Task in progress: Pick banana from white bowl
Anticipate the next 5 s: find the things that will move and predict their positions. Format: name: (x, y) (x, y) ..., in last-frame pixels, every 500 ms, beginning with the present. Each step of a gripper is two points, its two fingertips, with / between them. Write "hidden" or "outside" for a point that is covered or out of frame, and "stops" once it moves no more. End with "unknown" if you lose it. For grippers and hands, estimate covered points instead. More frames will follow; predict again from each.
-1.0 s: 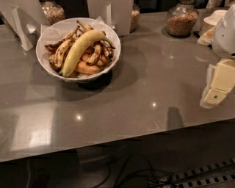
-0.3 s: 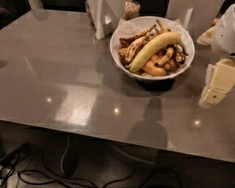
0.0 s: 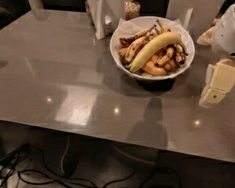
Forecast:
robot gripper: (198, 41)/(203, 105) (195, 39)/(199, 102) (187, 33)/(191, 94) (177, 14)/(183, 76) (173, 8)/(179, 70) (163, 8)/(171, 62) (156, 14)/(163, 54) (151, 22)/(158, 50) (149, 28)/(159, 52) (149, 30)/(159, 53) (150, 32)/(160, 53)

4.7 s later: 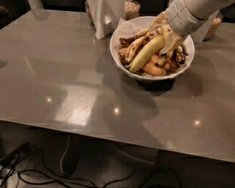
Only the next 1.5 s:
robot gripper: (149, 30)/(160, 54) (151, 33)/(161, 53) (153, 35)/(162, 52) (155, 35)/(164, 51)

